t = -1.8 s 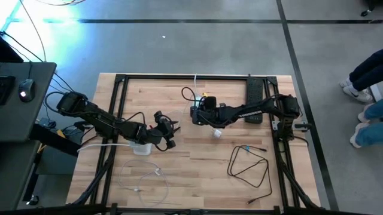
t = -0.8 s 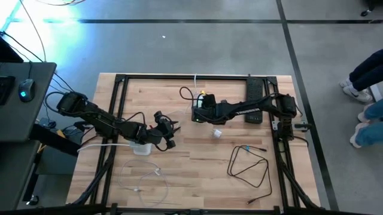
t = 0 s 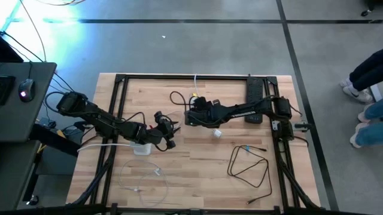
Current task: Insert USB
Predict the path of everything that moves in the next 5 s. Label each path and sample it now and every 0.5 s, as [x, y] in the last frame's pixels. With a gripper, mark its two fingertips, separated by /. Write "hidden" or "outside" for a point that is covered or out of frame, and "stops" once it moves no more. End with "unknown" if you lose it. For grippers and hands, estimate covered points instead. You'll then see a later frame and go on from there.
white USB charger: [217, 134] [217, 134] hidden hidden hidden hidden [205, 136] stops
robot's left gripper: [178, 123]/[180, 127] [178, 124]/[179, 128] [179, 127]/[181, 131] [180, 130]/[181, 134] stops
robot's right gripper: [195, 104]/[202, 102] [202, 106]/[209, 102] [214, 142]/[217, 134] [218, 138]/[222, 132] [216, 135]/[218, 129] [210, 147]/[212, 140] [208, 147]/[213, 142] [206, 143]/[212, 140] [205, 144]/[211, 140] [203, 142]/[210, 138] [202, 138]/[208, 134]

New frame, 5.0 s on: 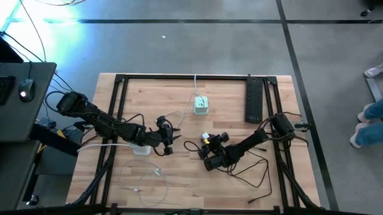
robot's right gripper: [202, 138]/[208, 134] [203, 140]/[206, 137] [231, 131]/[233, 127] [252, 115]/[253, 111] [255, 113]/[256, 109] [256, 110]/[257, 105] stops

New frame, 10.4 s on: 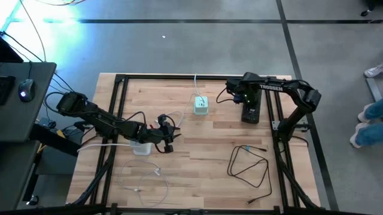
robot's right gripper: [253, 108]/[253, 108] [254, 109]/[254, 109] [250, 104]/[250, 104] [251, 106]/[251, 106] [252, 106]/[252, 106] [250, 106]/[250, 106] [250, 108]/[250, 108] [250, 104]/[250, 104] [256, 110]/[256, 110] [260, 109]/[260, 109] [261, 109]/[261, 109]

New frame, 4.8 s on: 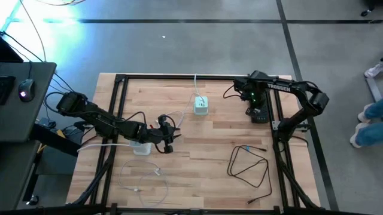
white USB charger: [257, 110] [258, 110] [256, 109] [256, 110] [252, 109] [249, 109] stops
robot's right gripper: [260, 108]/[260, 108] [262, 110]/[262, 110] [258, 106]/[258, 106] [256, 109]/[256, 109] [252, 109]/[252, 109] [251, 106]/[251, 106] [249, 108]/[249, 108] [247, 107]/[247, 107] [248, 106]/[248, 106] [250, 110]/[250, 110] [248, 108]/[248, 108]

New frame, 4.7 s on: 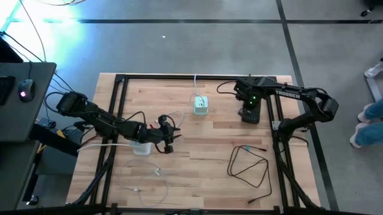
robot's left gripper: [180, 130]/[181, 134] [181, 130]/[182, 135] [181, 131]/[182, 135] [181, 131]/[182, 135] [181, 132]/[182, 137] [185, 134]/[186, 138] [185, 126]/[186, 130] [172, 139]/[172, 143] [140, 175]/[141, 179] [128, 182]/[129, 186] [128, 194]/[128, 199]
robot's right gripper: [247, 109]/[247, 109] [249, 108]/[249, 108] [251, 110]/[251, 110] [246, 98]/[246, 98] [229, 127]/[229, 127] [210, 138]/[210, 138] [199, 137]/[200, 134] [202, 155]/[201, 152] [214, 144]/[214, 140] [217, 147]/[216, 143] [220, 152]/[219, 148]

